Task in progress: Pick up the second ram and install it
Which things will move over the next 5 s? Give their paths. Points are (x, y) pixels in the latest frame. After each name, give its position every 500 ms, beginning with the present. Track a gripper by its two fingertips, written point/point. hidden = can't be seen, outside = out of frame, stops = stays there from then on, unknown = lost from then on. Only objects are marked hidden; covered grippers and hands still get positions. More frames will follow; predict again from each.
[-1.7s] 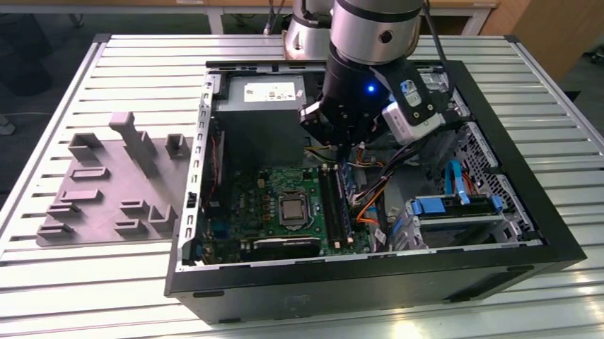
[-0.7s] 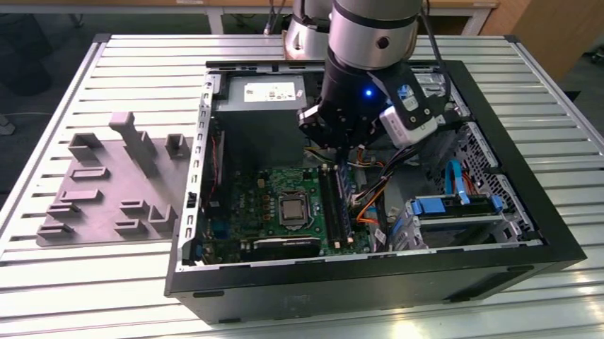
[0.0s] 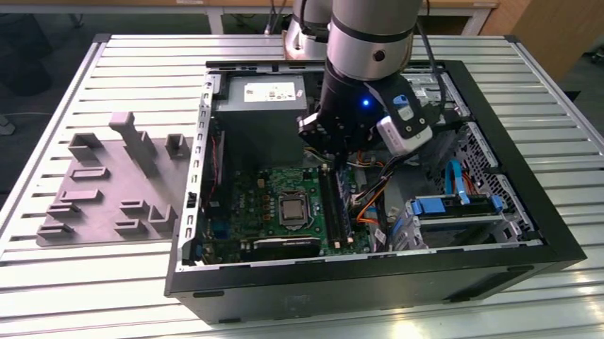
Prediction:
RAM stick: (343, 185) (341, 186) (340, 188) (340, 191) (340, 193) stops
gripper: (340, 174)/(337, 175) (338, 177)/(335, 177) (337, 180)/(334, 180) (336, 183)/(334, 183) (336, 185)/(333, 185) (335, 187)/(333, 187) (335, 187)/(333, 187) stops

